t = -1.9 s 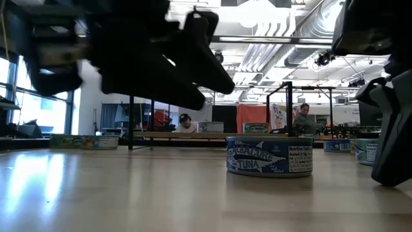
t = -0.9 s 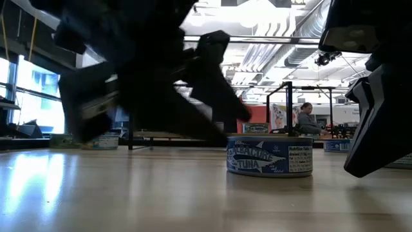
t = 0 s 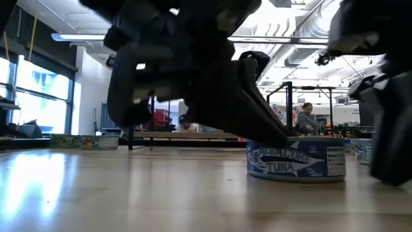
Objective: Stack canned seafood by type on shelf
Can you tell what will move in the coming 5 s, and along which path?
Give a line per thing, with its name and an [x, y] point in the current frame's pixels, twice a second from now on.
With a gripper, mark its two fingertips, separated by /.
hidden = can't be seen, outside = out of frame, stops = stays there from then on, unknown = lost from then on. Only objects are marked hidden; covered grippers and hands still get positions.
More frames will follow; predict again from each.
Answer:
blue albacore tuna can: [296, 159] [290, 130] [291, 130] [287, 129] [284, 128] [281, 128] [272, 127] [242, 126] [214, 121] [185, 117] [170, 118]
robot's left gripper: [278, 148]/[278, 148] [288, 93]/[288, 93] [289, 94]/[289, 94] [289, 90]/[289, 90] [284, 85]/[281, 91] [276, 103]/[272, 111] [267, 110]/[264, 115] [228, 103]/[225, 111] [175, 82]/[174, 89] [179, 103]/[179, 108] [170, 109]/[169, 115]
robot's right gripper: [398, 182]/[385, 177] [363, 94]/[349, 88] [330, 132]/[303, 104] [299, 153]/[293, 137] [296, 158]/[294, 148] [290, 152]/[289, 143] [284, 148]/[283, 138] [294, 117]/[287, 107] [321, 101]/[314, 92] [317, 102]/[311, 92] [317, 103]/[311, 92]

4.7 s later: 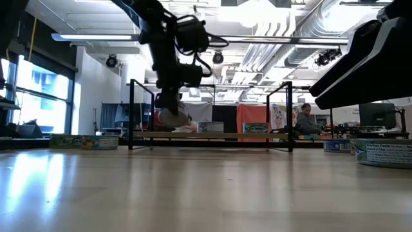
blue albacore tuna can: [174, 115] [167, 121] [167, 126] [167, 127] [167, 127] [167, 127] [167, 127] [167, 127] [167, 127] [167, 127] [171, 127]
green tuna can: [393, 153] [393, 153] [393, 153] [393, 153] [380, 153] [347, 153] [319, 153] stops
green tuna can: [68, 142] [68, 142] [68, 142] [68, 142] [68, 142] [68, 142] [68, 142] [68, 142] [68, 142] [68, 142] [52, 143]
robot's left gripper: [176, 106]/[175, 112] [168, 113]/[168, 119] [170, 117]/[171, 126] [177, 93]/[180, 100] [211, 70]/[215, 72] [177, 65]/[182, 73] [68, 77]/[69, 81] [69, 111]/[74, 115] [70, 119]/[73, 121] [67, 133]/[67, 133] [44, 134]/[44, 134]
robot's right gripper: [317, 102]/[311, 92] [317, 103]/[311, 93] [317, 103]/[311, 93] [341, 80]/[325, 79] outside [355, 145]/[353, 145] [277, 74]/[277, 75] [257, 86]/[258, 87] [260, 81]/[260, 81] [273, 51]/[272, 52] [282, 35]/[281, 36]

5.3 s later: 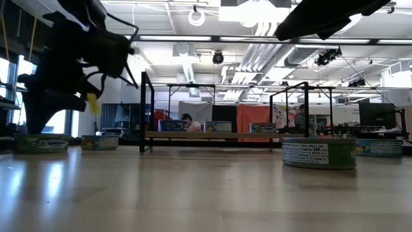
green tuna can: [41, 144] [35, 144] [39, 145] [53, 145] [73, 146] [109, 148] [145, 149] [167, 148] [171, 148] [179, 145] [187, 143]
robot's left gripper: [29, 134]/[29, 134] [21, 138]/[21, 138] [26, 136]/[26, 136] [28, 136]/[28, 136] [61, 137]/[61, 137] [85, 150]/[85, 150] [128, 139]/[128, 139] [153, 111]/[149, 113] [150, 141]/[141, 149] [163, 144]/[154, 154] [181, 137]/[181, 137]
robot's right gripper: [277, 36]/[276, 37] [213, 84]/[216, 83] [173, 136]/[176, 126] [156, 138]/[160, 130] [153, 135]/[157, 130] [151, 133]/[156, 127] [203, 94]/[199, 93] [272, 97]/[262, 101] [252, 87]/[243, 90] [228, 72]/[221, 76] [217, 108]/[208, 101]

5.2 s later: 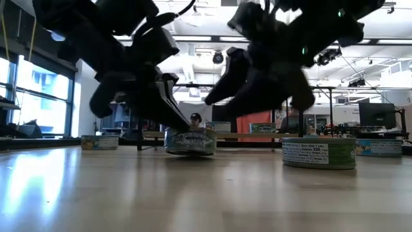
green tuna can: [191, 142] [197, 137] [216, 121] [254, 108] [267, 122] [271, 127] stops
robot's left gripper: [189, 128]/[189, 128] [199, 118]/[199, 118] [174, 99]/[174, 99] [143, 108]/[143, 108] [141, 98]/[141, 98] [142, 98]/[141, 98] [141, 98]/[141, 98] [135, 96]/[135, 95] [120, 75]/[120, 75] [133, 3]/[132, 2] [207, 18]/[207, 17]
robot's right gripper: [216, 119]/[207, 104] [208, 147]/[204, 124] [210, 126]/[209, 118] [254, 105]/[253, 100] [261, 118]/[262, 114] [266, 124]/[267, 115] [266, 115]/[267, 107] [262, 107]/[263, 104] [344, 94]/[341, 95] outside/[403, 96] [393, 105]/[386, 102]

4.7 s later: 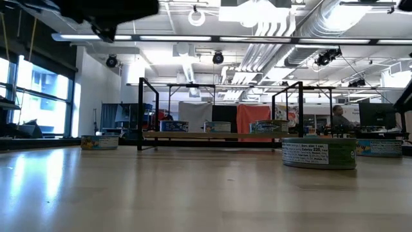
teal and yellow tuna can: [100, 142] [100, 142] [100, 142] [100, 142] [101, 142] [102, 142] [97, 145] [106, 147] [113, 148] [120, 148] [135, 146]
robot's left gripper: [162, 11]/[162, 10] [212, 30]/[212, 29] [149, 74]/[152, 72] [85, 119]/[91, 127] [91, 134]/[96, 143] [89, 144]/[91, 148] [82, 144]/[82, 144] [133, 129]/[133, 129] [123, 80]/[123, 80] [109, 126]/[95, 133] [126, 141]/[125, 141]
robot's right gripper: [408, 106]/[398, 108] [394, 107]/[388, 102] [347, 95]/[342, 94] [332, 95]/[327, 93] [333, 98]/[326, 94] [336, 99]/[329, 97] [326, 77]/[311, 79] [234, 45]/[222, 50] [217, 76]/[209, 75] [219, 78]/[208, 74] [204, 81]/[197, 80]

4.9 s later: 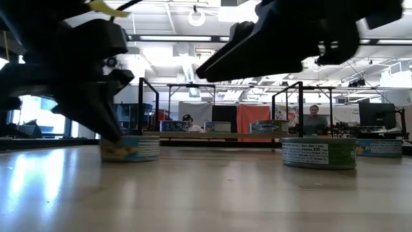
teal and yellow tuna can: [130, 148] [154, 134] [171, 116] [181, 110] [194, 103] [221, 93] [220, 119] [217, 125] stops
robot's left gripper: [118, 142]/[117, 143] [149, 113]/[149, 113] [171, 86]/[171, 86] [181, 81]/[181, 81] [139, 89]/[139, 89] [123, 99]/[123, 99] [123, 99]/[123, 99] [123, 98]/[123, 98] [116, 94]/[116, 94] [118, 90]/[118, 90] [133, 90]/[133, 90]
robot's right gripper: [207, 77]/[199, 75] [191, 107]/[184, 87] [177, 126]/[174, 101] [178, 117]/[180, 109] [191, 83]/[195, 79] [218, 95]/[218, 89] [219, 125]/[219, 118] [214, 120]/[212, 104] [192, 88]/[197, 87] [411, 98]/[406, 97] outside

